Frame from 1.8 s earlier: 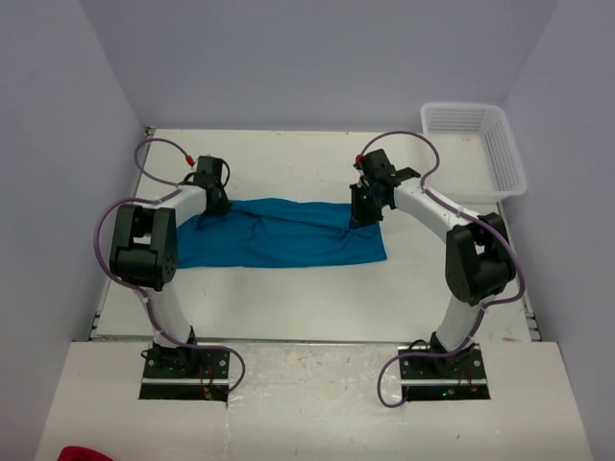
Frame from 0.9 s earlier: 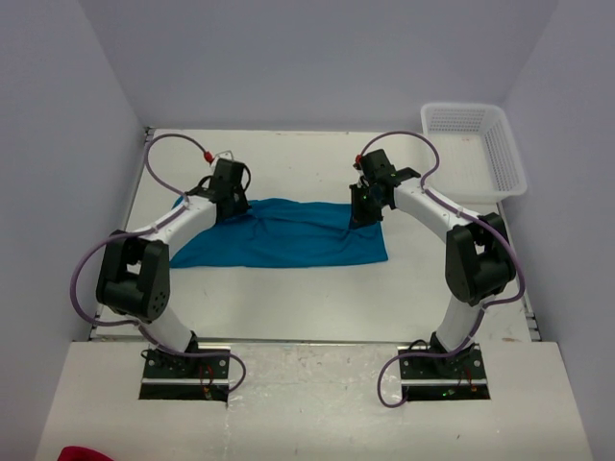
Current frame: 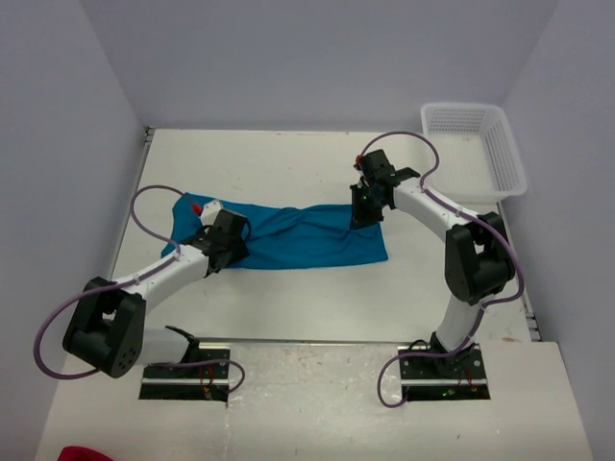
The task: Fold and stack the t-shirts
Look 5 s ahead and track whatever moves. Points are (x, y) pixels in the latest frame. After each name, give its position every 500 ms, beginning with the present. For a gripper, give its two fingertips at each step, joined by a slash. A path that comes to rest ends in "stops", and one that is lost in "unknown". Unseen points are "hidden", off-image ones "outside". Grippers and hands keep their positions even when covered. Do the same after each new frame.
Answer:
robot's left gripper: (228, 256)/(240, 251) (220, 217)/(229, 213) (195, 223)/(204, 217) (195, 225)/(204, 219) (192, 219)/(192, 219) (192, 221)/(194, 220) (194, 226)/(194, 226) (189, 217)/(189, 217) (186, 237)/(186, 237) (185, 249)/(185, 249) (183, 252)/(190, 245)
robot's right gripper: (351, 227)/(353, 227) (351, 225)/(353, 225) (346, 224)/(348, 224) (346, 227)/(348, 227) (345, 227)/(347, 227) (344, 229)/(346, 229) (344, 229)/(346, 229) (341, 230)/(343, 230) (340, 231)/(342, 231) stops

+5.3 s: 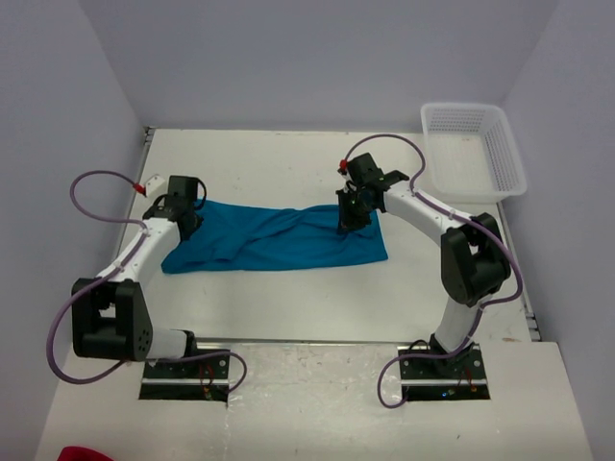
teal t-shirt: (272, 237) (272, 236) (276, 233) (287, 231) (292, 235) (290, 233) (290, 233) (290, 233) (290, 233) (288, 230) (285, 224)
robot's left gripper: (183, 230)/(188, 226) (201, 228)/(201, 228) (207, 212)/(207, 212) (241, 181)/(241, 181) (293, 168)/(293, 168) (295, 163)/(298, 163) (272, 139)/(274, 138) (269, 229)/(272, 229) (279, 206)/(279, 206) (288, 173)/(288, 173) (282, 166)/(282, 166)
robot's right gripper: (339, 233)/(339, 233) (340, 243)/(340, 243) (335, 254)/(335, 254) (317, 274)/(317, 274) (281, 280)/(281, 280) (279, 269)/(279, 269) (315, 254)/(323, 252) (340, 286)/(340, 286) (333, 291)/(333, 291) (321, 294)/(321, 294) (317, 299)/(317, 299)

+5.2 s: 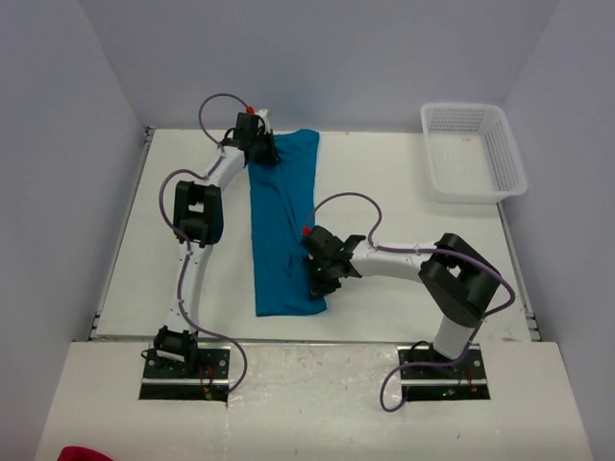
robot's left gripper: (279, 161)/(279, 161) (281, 161)/(286, 160) (292, 148)/(297, 148) (285, 247)/(289, 247) (272, 287)/(282, 288) (284, 291)/(294, 292) (288, 296)/(290, 296) stops
robot's right gripper: (311, 298)/(311, 298) (315, 295)/(315, 295) (325, 279)/(325, 279) (341, 283)/(341, 283) (347, 284)/(347, 284) (348, 283)/(348, 283) (333, 290)/(341, 288) (326, 292)/(331, 291) (320, 291)/(326, 290) (317, 289)/(323, 288) (320, 290)/(320, 290)

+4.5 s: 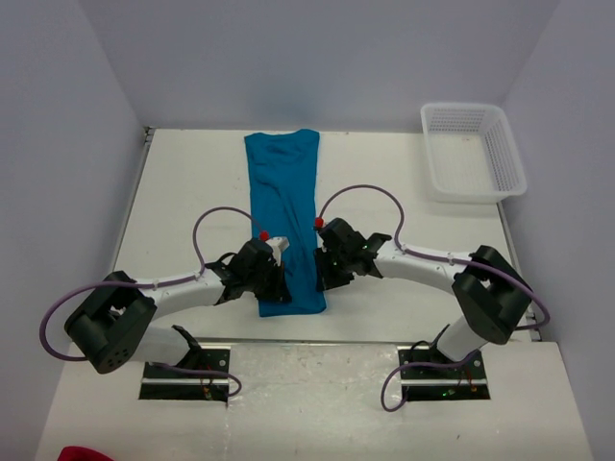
robot's left gripper: (290, 299)/(290, 299) (290, 299)/(290, 299) (291, 292)/(291, 292) (287, 300)/(287, 300) (282, 314)/(282, 314) (279, 313)/(284, 313) (258, 307)/(265, 306) (253, 309)/(264, 307) (260, 309)/(270, 307) (265, 311)/(265, 311) (262, 312)/(262, 312)
robot's right gripper: (317, 289)/(323, 288) (319, 290)/(321, 290) (320, 290)/(320, 290) (321, 288)/(321, 288) (321, 289)/(321, 289) (327, 296)/(327, 296) (323, 300)/(335, 298) (321, 300)/(328, 298) (321, 301)/(328, 300) (321, 302)/(328, 301) (327, 306)/(327, 306)

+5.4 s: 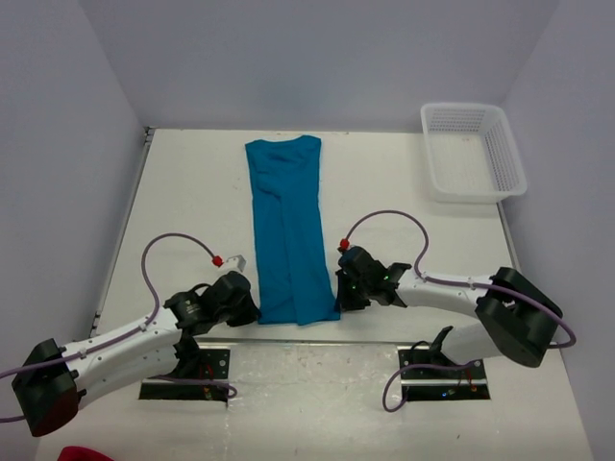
teal t-shirt: (290, 231) (292, 235) (292, 222) (291, 208) (291, 204) stops
robot's left gripper: (259, 314)/(259, 314) (262, 319)/(262, 319) (274, 269)/(274, 269) (261, 230)/(261, 230) (263, 210)/(263, 210) (262, 209)/(262, 209) (250, 179)/(264, 177) (272, 194)/(272, 194) (281, 208)/(281, 208) (275, 200)/(275, 200) (263, 205)/(263, 205)
robot's right gripper: (336, 308)/(336, 308) (332, 320)/(332, 320) (315, 278)/(315, 278) (321, 226)/(321, 226) (320, 216)/(320, 216) (320, 212)/(320, 212) (320, 175)/(344, 173) (331, 202)/(331, 202) (313, 202)/(313, 202) (319, 200)/(319, 200) (321, 202)/(321, 202)

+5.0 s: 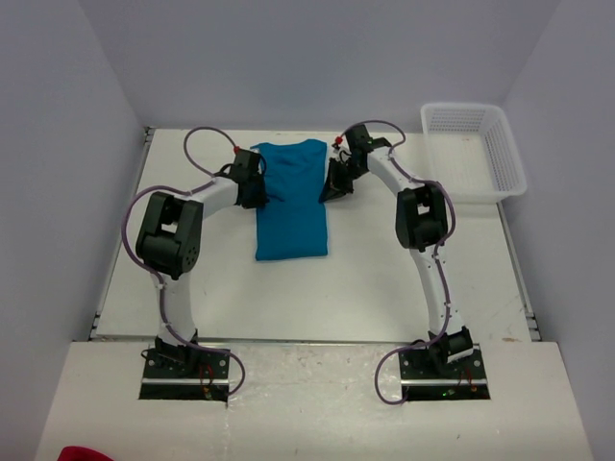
teal t-shirt: (291, 201) (291, 201) (291, 201) (291, 201) (290, 201) (291, 213) (289, 220) stops
robot's left gripper: (263, 205)/(263, 205) (261, 202)/(264, 202) (252, 197)/(254, 196) (273, 217)/(273, 217) (270, 239)/(270, 239) (268, 252)/(268, 252) (266, 264)/(266, 264) stops
robot's right gripper: (320, 201)/(320, 201) (328, 196)/(336, 198) (335, 240)/(335, 241) (318, 240)/(318, 240) (310, 247)/(310, 247) (315, 262)/(315, 262) (324, 276)/(324, 276) (324, 280)/(337, 283) (318, 278)/(326, 281) (322, 276)/(327, 278) (325, 277)/(325, 277)

